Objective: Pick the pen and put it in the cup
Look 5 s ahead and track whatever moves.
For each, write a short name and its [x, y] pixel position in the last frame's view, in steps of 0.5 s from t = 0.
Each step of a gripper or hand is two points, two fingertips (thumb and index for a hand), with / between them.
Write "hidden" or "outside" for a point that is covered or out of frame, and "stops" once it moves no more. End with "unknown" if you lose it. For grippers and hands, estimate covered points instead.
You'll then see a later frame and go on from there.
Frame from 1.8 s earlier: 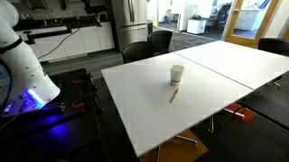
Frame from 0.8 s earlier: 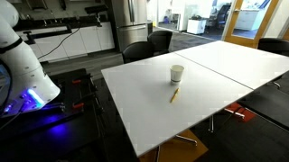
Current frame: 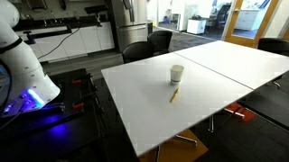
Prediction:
gripper: outside/[131, 9] [157, 25]/[135, 28] [158, 37]/[135, 38] [159, 40]/[137, 41] [166, 57]/[146, 56] [172, 72]/[152, 70] [178, 85]/[159, 83] [180, 92]/[163, 91] [180, 94]/[163, 92] [180, 94]/[165, 90] [181, 93]/[166, 90]

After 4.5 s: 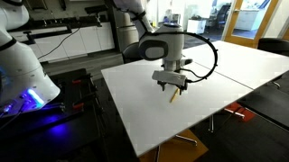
yellow pen: [175, 95] [175, 95] [175, 95] [175, 95] [175, 95] [176, 92] [178, 86] [180, 79] [178, 73] [176, 67] [174, 62]
gripper: [180, 94]/[165, 90] [181, 93]/[166, 90] [183, 92]/[168, 89] [183, 94]/[170, 92] [179, 95]/[175, 94] [178, 94]/[176, 94] [179, 92]/[177, 92] [181, 80]/[179, 80] [180, 71]/[178, 70] [178, 64]/[176, 63] [175, 60]/[173, 60]

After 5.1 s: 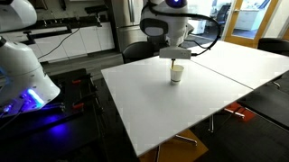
human hand: outside outside outside outside outside outside [274, 19]/[275, 21] [242, 19]/[244, 21] [218, 18]/[219, 20] outside outside
gripper: [175, 60]/[173, 60] [173, 59]/[171, 59] [177, 56]/[175, 56] [179, 54]/[177, 54] [178, 59]/[176, 59] [176, 62]/[174, 62] [174, 59]/[172, 59] [173, 58]/[171, 58] [173, 59]/[172, 59] [177, 57]/[176, 57] [178, 59]/[177, 59]

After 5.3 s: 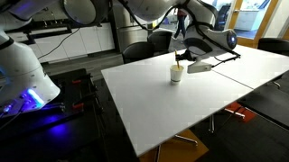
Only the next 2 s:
yellow pen: [177, 60] [177, 70] stops
gripper: [178, 60]/[176, 60] [180, 61]/[175, 61] [186, 58]/[174, 59] [189, 48]/[175, 48] [185, 46]/[171, 44]

